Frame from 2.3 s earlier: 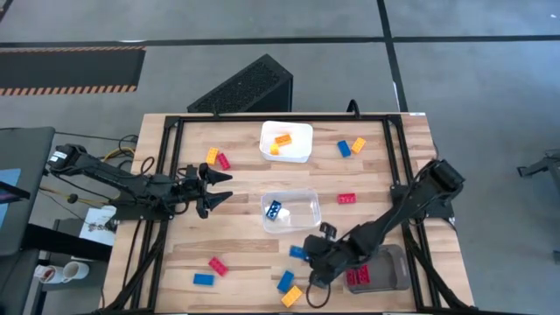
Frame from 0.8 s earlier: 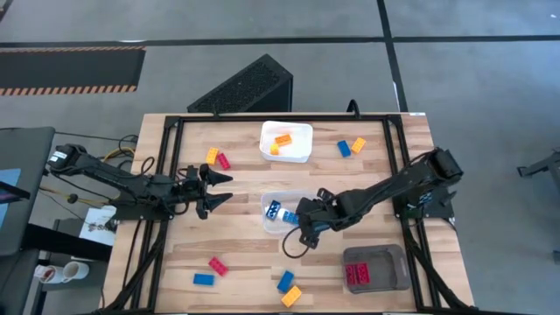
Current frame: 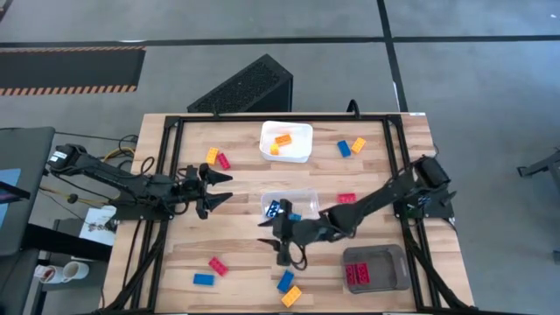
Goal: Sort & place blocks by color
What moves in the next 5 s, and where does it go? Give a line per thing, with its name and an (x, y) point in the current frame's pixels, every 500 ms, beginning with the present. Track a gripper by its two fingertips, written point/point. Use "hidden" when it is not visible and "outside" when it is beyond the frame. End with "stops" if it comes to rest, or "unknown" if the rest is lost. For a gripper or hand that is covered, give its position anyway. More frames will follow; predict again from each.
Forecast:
robot's left gripper: (233, 178)/(233, 194) (232, 177)/(233, 194) (233, 171)/(235, 185) (234, 174)/(235, 182) (236, 190)/(236, 191) (233, 203)/(233, 203) (245, 219)/(245, 219) (248, 219)/(248, 219) (248, 218)/(248, 218) (249, 212)/(249, 212) (249, 209)/(249, 209)
robot's right gripper: (258, 238)/(260, 224) (263, 212)/(264, 201) (278, 187)/(278, 178) (284, 190)/(283, 179) (287, 211)/(285, 200) stops

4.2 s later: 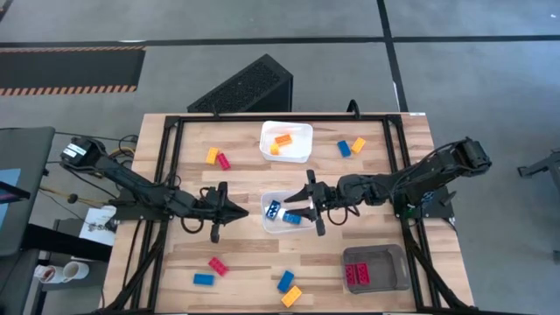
robot's left gripper: (248, 214)/(248, 214) (249, 209)/(249, 209) (249, 209)/(249, 209) (249, 211)/(249, 211) (249, 213)/(249, 213) (255, 212)/(254, 221) (243, 214)/(243, 228) (224, 229)/(223, 245) (218, 220)/(217, 241) (222, 222)/(223, 242) (226, 234)/(223, 255)

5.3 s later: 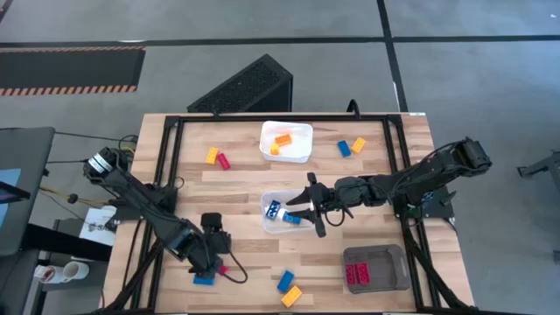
blue block: (204, 279) (204, 279) (204, 279) (204, 279) (204, 279) (204, 279) (204, 279) (204, 279) (204, 279) (203, 278) (214, 263)
robot's left gripper: (224, 235)/(222, 256) (230, 241)/(227, 262) (222, 234)/(221, 254) (219, 238)/(218, 257) (221, 241)/(218, 261) (213, 252)/(212, 272) (210, 264)/(209, 283) (200, 265)/(200, 285) (204, 270)/(202, 290) (201, 271)/(201, 278) (196, 263)/(196, 270)
robot's right gripper: (288, 214)/(287, 204) (287, 213)/(287, 203) (287, 213)/(287, 203) (287, 212)/(287, 202) (287, 212)/(287, 202) (287, 212)/(287, 202) (287, 213)/(287, 203) (289, 216)/(288, 206) (299, 224)/(296, 213) stops

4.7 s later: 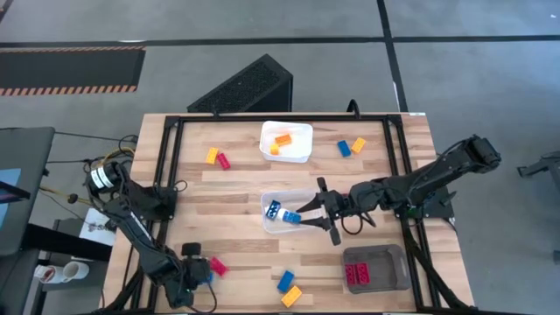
blue block: (203, 277) (222, 254) (240, 230) (261, 216) (283, 206) (287, 210) (292, 214) (296, 217) stops
robot's left gripper: (198, 274)/(197, 281) (206, 251)/(206, 258) (238, 214)/(239, 222) (261, 194)/(261, 201) (286, 203)/(285, 210) (284, 203)/(283, 214) (269, 183)/(269, 195) (241, 170)/(242, 178) (237, 162)/(240, 170) (220, 156)/(222, 163) (218, 171)/(218, 179)
robot's right gripper: (299, 222)/(297, 211) (298, 218)/(296, 207) (298, 221)/(296, 210) (299, 222)/(296, 211) (298, 220)/(296, 209) (297, 216)/(296, 205) (298, 218)/(296, 207) (290, 195)/(292, 186) (284, 165)/(288, 158) (281, 180)/(285, 173) (293, 198)/(295, 188)

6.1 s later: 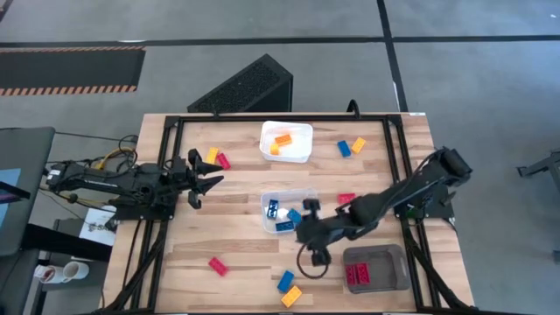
red block: (347, 199) (347, 199) (347, 199) (347, 199) (347, 199) (346, 198) (345, 196) (345, 228) (349, 259) (354, 263) (356, 259)
robot's right gripper: (297, 240)/(296, 229) (341, 205)/(343, 195) (347, 200)/(352, 186) (344, 198)/(348, 183) (347, 204)/(350, 190) (347, 203)/(350, 192) (345, 200)/(346, 193) (345, 236)/(346, 228) (355, 275)/(356, 266) (352, 273)/(355, 263) (344, 260)/(348, 250)

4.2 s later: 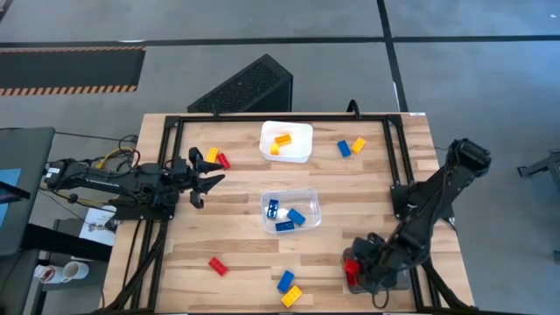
robot's left gripper: (224, 167)/(225, 175) (226, 168)/(227, 176) (226, 170)/(227, 177) (226, 168)/(227, 175) (218, 159)/(222, 164) (209, 151)/(215, 156) (212, 152)/(217, 156) (207, 149)/(217, 157) (211, 150)/(222, 160) (202, 154)/(215, 162) (203, 153)/(216, 161)
robot's right gripper: (355, 276)/(358, 266) (350, 271)/(353, 260) (336, 245)/(339, 235) (293, 189)/(297, 177) (285, 192)/(286, 185) (285, 197)/(285, 191) stops

